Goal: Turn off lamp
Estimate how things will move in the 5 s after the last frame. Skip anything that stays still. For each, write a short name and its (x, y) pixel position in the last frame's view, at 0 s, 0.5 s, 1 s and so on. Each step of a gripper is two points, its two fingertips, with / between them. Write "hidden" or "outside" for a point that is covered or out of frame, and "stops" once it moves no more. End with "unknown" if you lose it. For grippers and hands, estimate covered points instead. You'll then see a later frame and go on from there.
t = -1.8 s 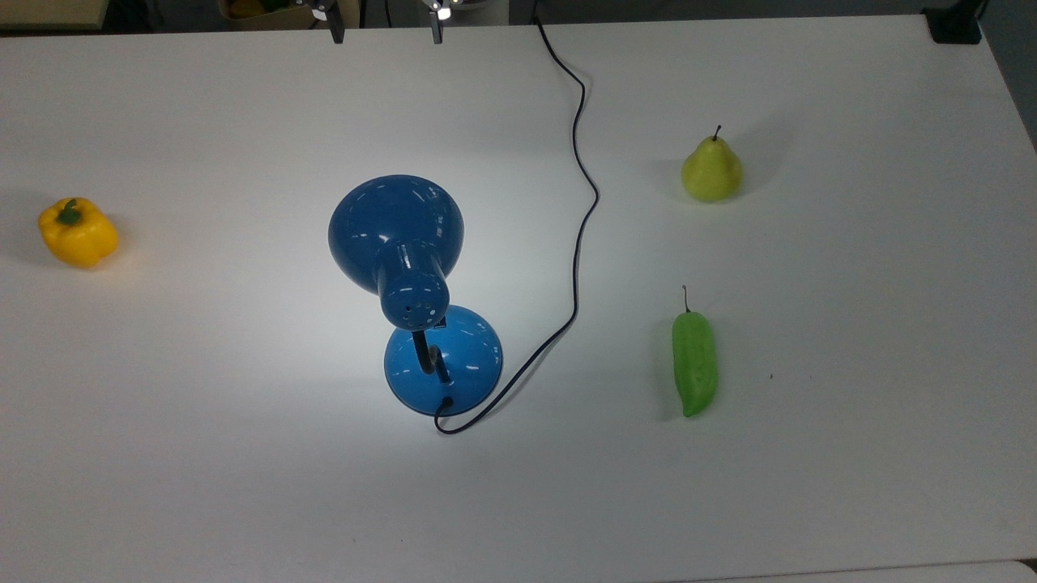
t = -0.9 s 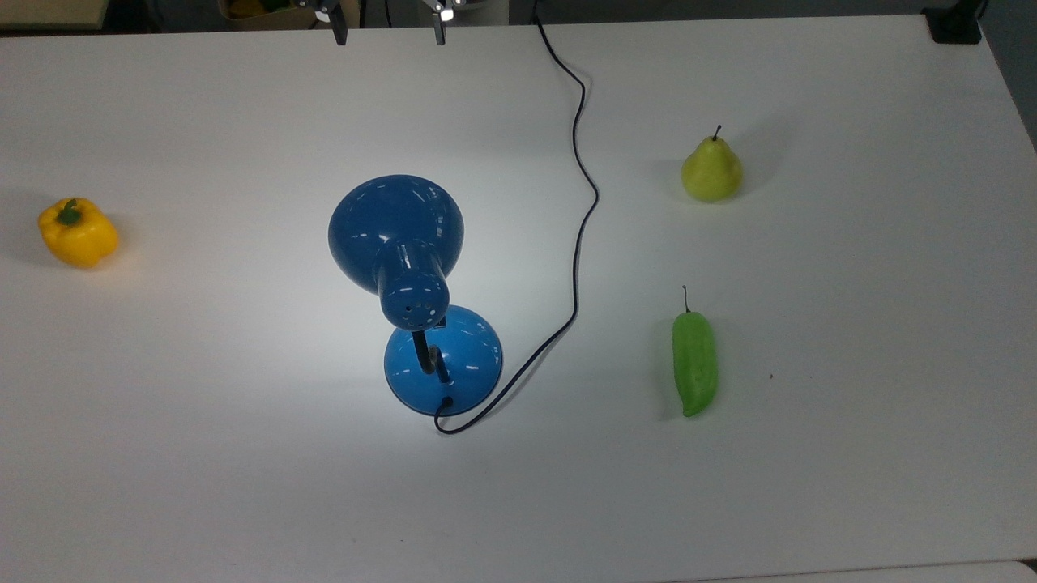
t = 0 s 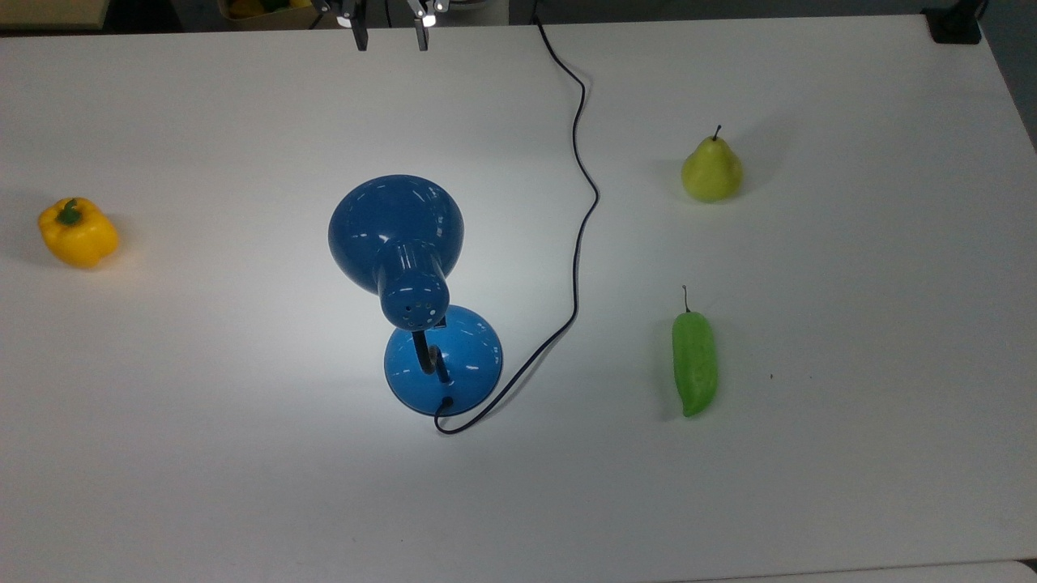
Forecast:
black robot gripper: (363, 49)/(423, 49) (395, 47)/(408, 47) (412, 56)/(421, 56) (427, 81)/(434, 81) (434, 163)/(441, 163) (426, 232)/(433, 232) (419, 282)/(428, 282) (427, 309)/(434, 309) (441, 322)/(448, 322) (445, 329)/(452, 329) (443, 330)/(450, 330)

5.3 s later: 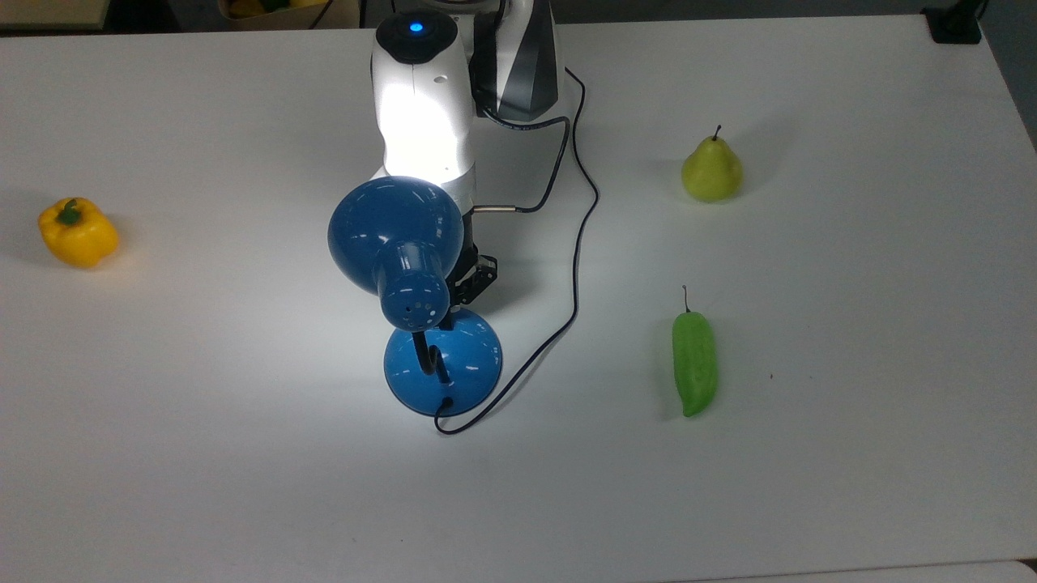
black robot gripper: (442, 329)/(450, 329) (440, 327)/(448, 327) (435, 325)/(443, 325) (433, 317)/(441, 317) (434, 305)/(442, 305) (423, 258)/(432, 258) (408, 181)/(429, 179) (363, 75)/(444, 67) (345, 16)/(442, 19) outside outside

